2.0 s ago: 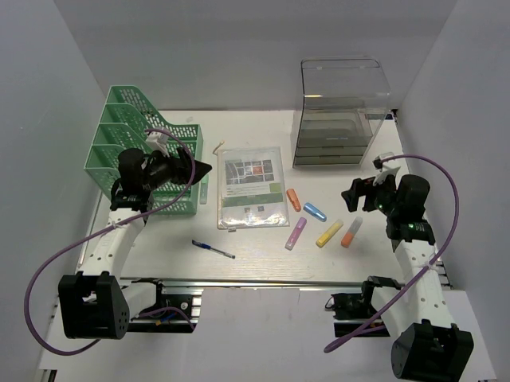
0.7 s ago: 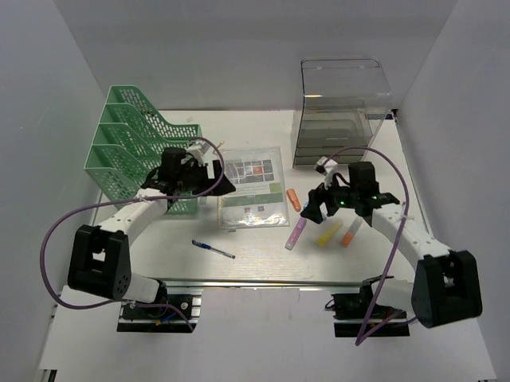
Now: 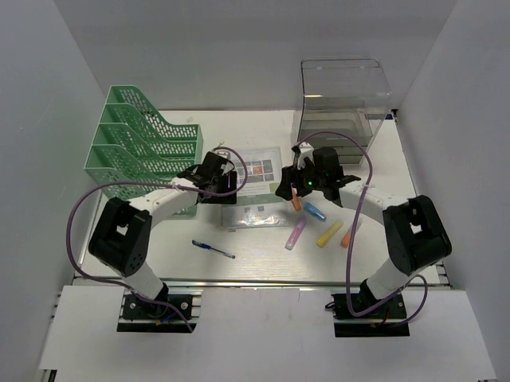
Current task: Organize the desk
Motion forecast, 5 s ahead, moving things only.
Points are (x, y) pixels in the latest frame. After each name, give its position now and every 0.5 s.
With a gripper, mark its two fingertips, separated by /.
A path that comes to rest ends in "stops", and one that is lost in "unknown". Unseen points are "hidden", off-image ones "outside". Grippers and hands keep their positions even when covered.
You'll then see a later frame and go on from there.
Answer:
clear zip document pouch: (252, 188) (252, 188) (252, 188) (251, 187) (251, 186) (251, 187) (251, 188) (254, 187) (253, 160) (224, 108) (187, 97)
robot's left gripper: (216, 200)/(234, 201) (216, 204)/(234, 204) (215, 203)/(233, 203) (219, 200)/(236, 200) (223, 197)/(239, 198) (223, 198)/(239, 199) (223, 199)/(244, 200) (224, 188)/(248, 188) (206, 164)/(233, 163) (172, 184)/(199, 181) (141, 193)/(162, 188)
robot's right gripper: (276, 193)/(291, 186) (273, 193)/(289, 188) (272, 191)/(288, 187) (267, 190)/(281, 186) (267, 189)/(278, 186) (272, 190)/(275, 189) (273, 191)/(273, 190) (274, 186)/(274, 186) (272, 160)/(272, 160) (247, 115)/(247, 115) (210, 110)/(210, 110)

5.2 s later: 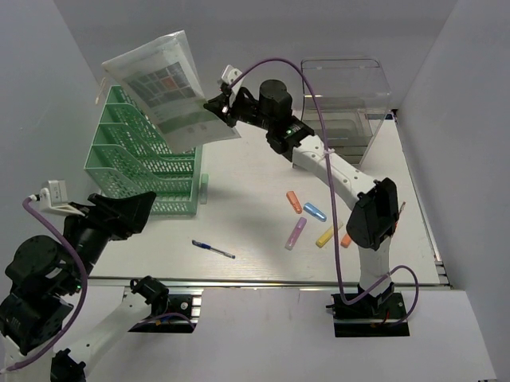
clear zip document pouch: (171, 92) (147, 94) (135, 103) (131, 112) (130, 114) (127, 111) (129, 115) (129, 118) (134, 126) (142, 139) (142, 138)
robot's right gripper: (204, 105)/(204, 105) (186, 103)/(186, 103) (177, 112)/(177, 112) (170, 126)/(170, 126) (167, 126)/(167, 126) (164, 124)/(164, 124) (165, 131)/(165, 131) (164, 133)/(164, 133) (167, 142)/(167, 142) (167, 156)/(179, 138) (179, 144)/(193, 124)

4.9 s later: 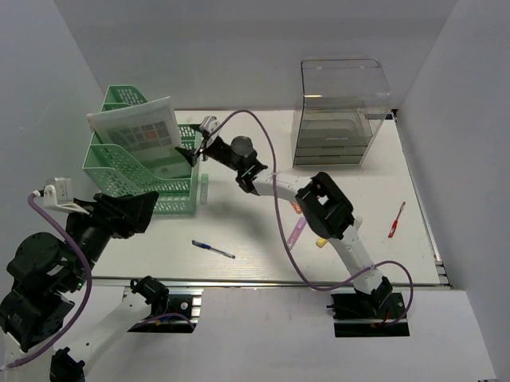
robot's left gripper: (134, 192)/(157, 190) (201, 180)/(225, 181) (241, 176)/(242, 176) (231, 191)/(249, 196) (222, 182)/(242, 188) stops
robot's right gripper: (176, 146)/(190, 126) (227, 139)/(234, 123) (304, 169)/(315, 158) (331, 175)/(338, 174) (341, 163)/(344, 164) (342, 150)/(345, 153) (338, 143)/(340, 147) (339, 139)/(341, 142) stops

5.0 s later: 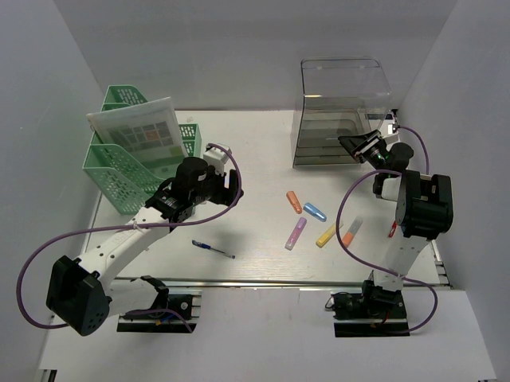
robot's left gripper: (223, 184)/(243, 192) (223, 184)/(243, 192) (223, 184)/(243, 192) (223, 184)/(243, 192) (214, 190)/(235, 195) (203, 188)/(223, 190) (200, 191)/(217, 193) (202, 191)/(218, 192) (220, 185)/(235, 187) (265, 196)/(280, 195) (289, 197)/(304, 194)
robot's right gripper: (340, 137)/(342, 140) (341, 136)/(342, 137) (342, 137)/(342, 138) (347, 132)/(347, 132) stops

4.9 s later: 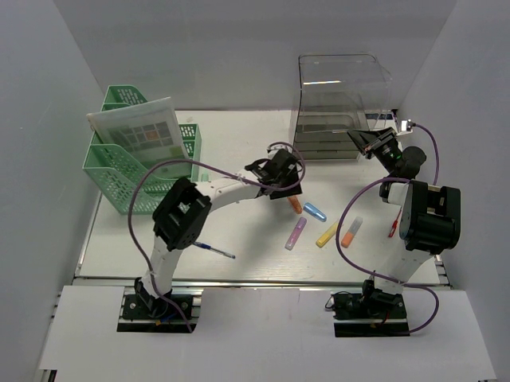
short orange highlighter: (294, 201) (294, 201) (297, 201) (291, 202) (284, 204) (282, 207) (291, 218) (311, 195) (310, 172) (311, 161) (312, 152)
robot's left gripper: (285, 195)/(300, 192) (287, 199)/(302, 196) (292, 198)/(300, 197) (288, 199)/(297, 199) (274, 202)/(286, 203) (276, 204)/(282, 204) (289, 215)/(295, 216) (310, 189)/(316, 190) (309, 165)/(314, 164) (310, 149)/(315, 148) (309, 147)/(313, 146)

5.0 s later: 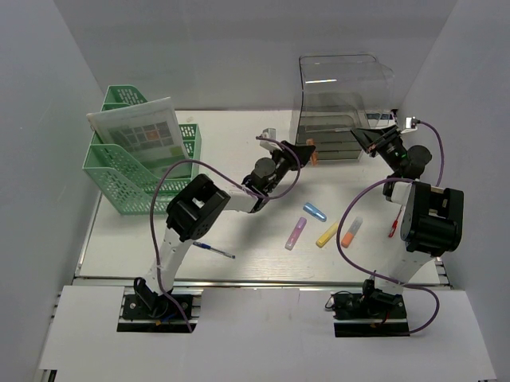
short orange highlighter: (312, 152) (314, 144) (316, 135) (315, 132) (315, 130) (315, 125) (317, 119) (317, 114) (317, 117) (318, 120) (318, 124)
robot's left gripper: (309, 147)/(313, 146) (313, 138)/(318, 139) (316, 126)/(321, 127) (312, 125)/(318, 126) (310, 124)/(316, 125) (310, 115)/(316, 115) (312, 115)/(318, 115) (312, 107)/(318, 107) (311, 112)/(317, 112) (310, 119)/(324, 119) (305, 121)/(323, 121)
robot's right gripper: (353, 128)/(353, 128) (353, 127)/(353, 127) (354, 126)/(354, 126) (354, 125)/(354, 125) (354, 125)/(354, 125) (355, 121)/(355, 121) stops

